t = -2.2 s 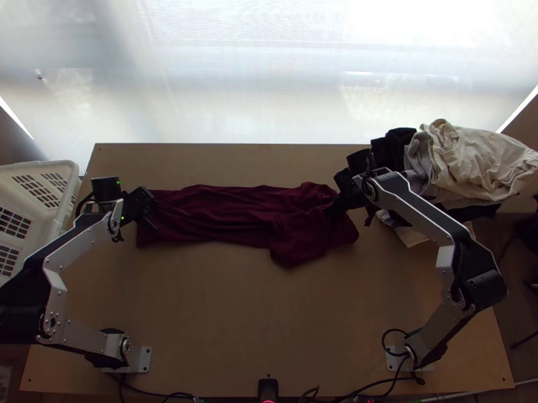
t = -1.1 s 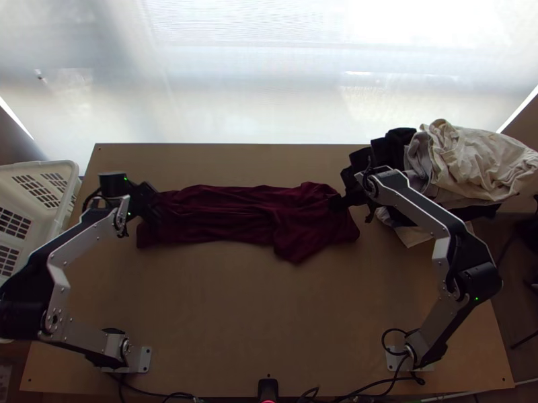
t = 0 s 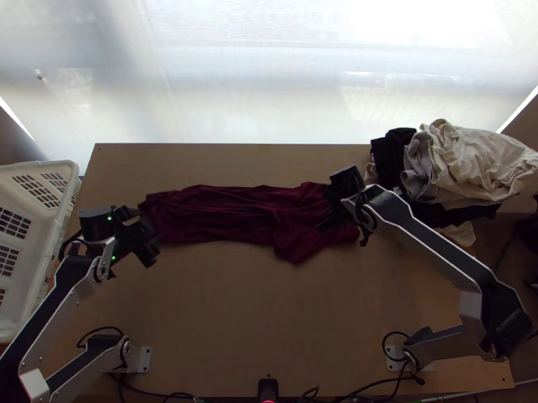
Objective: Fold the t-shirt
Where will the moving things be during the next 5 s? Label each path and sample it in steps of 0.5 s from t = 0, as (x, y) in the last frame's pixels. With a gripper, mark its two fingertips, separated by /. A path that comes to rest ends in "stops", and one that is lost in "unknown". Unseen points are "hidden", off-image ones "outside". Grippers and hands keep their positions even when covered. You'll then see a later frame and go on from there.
maroon t-shirt: (252, 217) (252, 217) (252, 217) (252, 217) (253, 217) (255, 218) (266, 218) (285, 218) (304, 218) stops
robot's left gripper: (144, 214)/(161, 239) (171, 230)/(179, 256) (174, 222)/(180, 247) (171, 222)/(178, 246) (172, 233)/(175, 241) (177, 227)/(177, 227) (195, 220)/(195, 220) (248, 204)/(248, 204) (329, 214)/(329, 214) (355, 218)/(344, 232) (334, 205)/(322, 229)
robot's right gripper: (331, 210)/(335, 207) (306, 214)/(306, 214) (301, 215)/(301, 215) (303, 213)/(303, 213) (301, 214)/(301, 214) (299, 218)/(299, 218) (302, 217)/(302, 217) (352, 186)/(352, 186) (406, 193)/(406, 193) (416, 199)/(416, 199) (415, 199)/(415, 199)

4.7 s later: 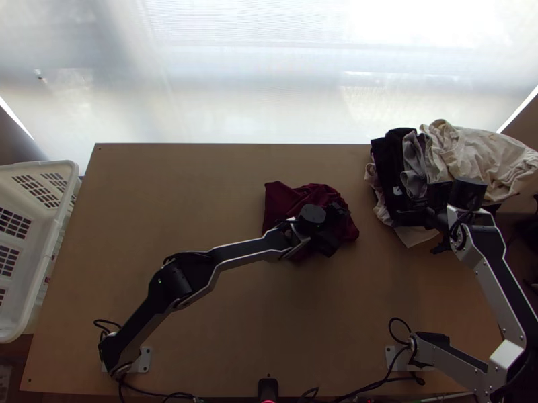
robot's left gripper: (350, 214)/(337, 232) (327, 201)/(317, 228) (297, 208)/(292, 237) (258, 189)/(262, 195) (260, 214)/(260, 214) (264, 216)/(264, 216) stops
robot's right gripper: (416, 199)/(416, 199) (410, 199)/(410, 199) (400, 197)/(400, 197) (350, 201)/(350, 201) (315, 205)/(315, 205) (295, 223)/(295, 223) (301, 217)/(301, 217) (360, 209)/(360, 209) (346, 198)/(346, 198) (297, 204)/(297, 204) (309, 206)/(309, 206)

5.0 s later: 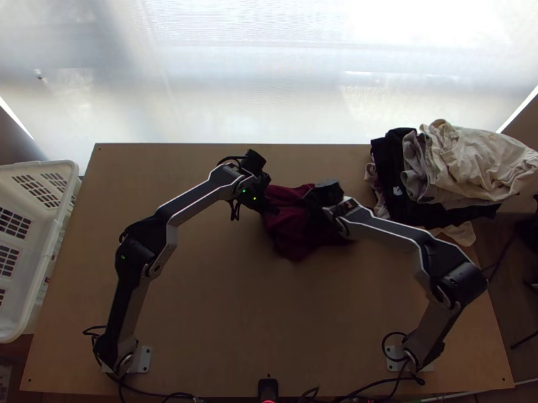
maroon t-shirt: (309, 218) (313, 219) (316, 219) (316, 219) (316, 219) (316, 219) (316, 219) (317, 218) (317, 217) (317, 214) (314, 194)
robot's left gripper: (264, 220)/(264, 220) (264, 220)/(264, 220) (254, 207)/(265, 213) (229, 182)/(251, 192) (187, 175)/(212, 186) (143, 170)/(172, 178) (125, 179)/(155, 185) (126, 184)/(154, 190) (124, 187)/(153, 193) (119, 185)/(148, 191) (117, 181)/(147, 188)
robot's right gripper: (309, 206)/(309, 206) (358, 207)/(358, 207) (367, 209)/(375, 204) (319, 249)/(337, 224) (293, 278)/(302, 248) (285, 256)/(292, 230) (280, 253)/(286, 226) (284, 239)/(289, 214) (283, 225)/(285, 210) (278, 215)/(279, 212) (290, 161)/(292, 157)

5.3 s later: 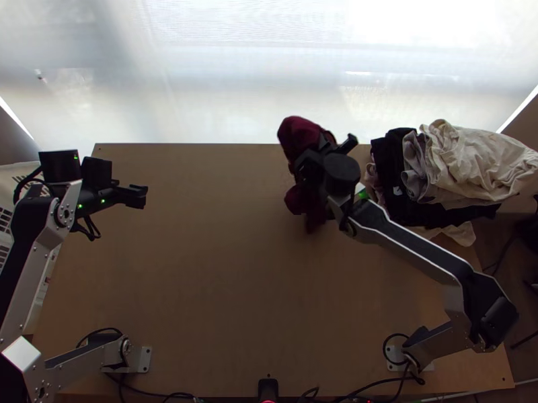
maroon t-shirt: (313, 172) (352, 128) (385, 96) (410, 81) (435, 89) (449, 120) (462, 134) (471, 143) (477, 150) stops
robot's left gripper: (120, 184)/(150, 191) (122, 196)/(151, 203) (127, 203)/(156, 209) (131, 206)/(159, 212) (137, 210)/(166, 217) (145, 212)/(172, 221) (149, 216)/(176, 225) (154, 217)/(181, 227) (156, 217)/(183, 229) (156, 217)/(182, 229) (155, 222)/(181, 234)
robot's right gripper: (313, 136)/(316, 133) (360, 86)/(365, 83) (401, 43)/(406, 40) (431, 20)/(437, 17) (471, 30)/(477, 27) (486, 87)/(491, 84) (507, 115)/(512, 113) (522, 139)/(527, 138) (519, 159)/(537, 156) outside outside

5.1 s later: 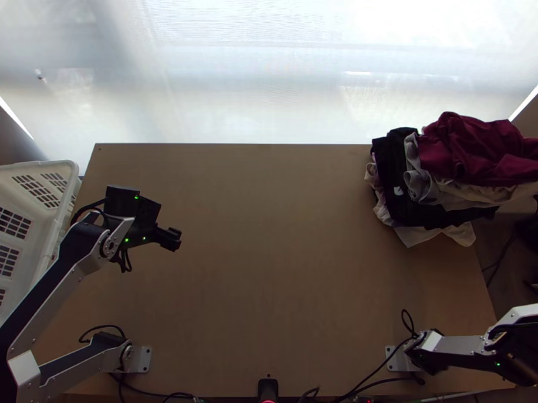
maroon t-shirt: (479, 150) (477, 150) (475, 150) (471, 153) (466, 159) (467, 161) (472, 162) (475, 167) (478, 173) stops
robot's left gripper: (155, 223)/(181, 235) (153, 226)/(179, 238) (144, 228)/(171, 240) (132, 231)/(160, 244) (127, 233)/(155, 245) (124, 228)/(153, 241) (123, 223)/(152, 236) (120, 225)/(149, 239) (116, 218)/(147, 231) (85, 210)/(126, 218) (110, 229)/(147, 239)
robot's right gripper: outside outside (504, 131)/(504, 131) (488, 161)/(488, 161) (447, 157)/(471, 166) (448, 146)/(478, 155) (488, 128)/(523, 137) (496, 146)/(523, 154) (525, 167)/outside (508, 214)/outside (440, 234)/(483, 239)

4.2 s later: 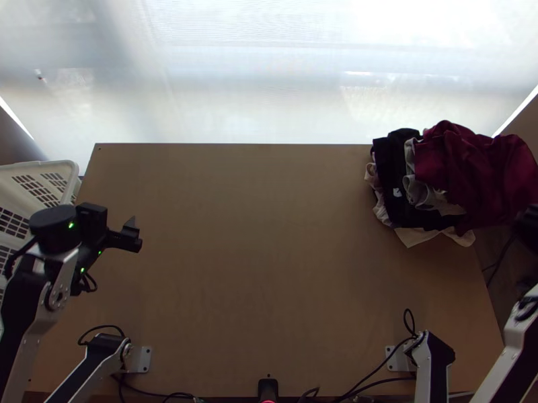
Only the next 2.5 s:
robot's left gripper: (103, 209)/(138, 220) (87, 219)/(129, 227) (121, 236)/(155, 246) (129, 245)/(160, 255) stops
robot's right gripper: outside (478, 227)/(530, 238) (414, 240)/(453, 240) (401, 249)/(437, 245) stops

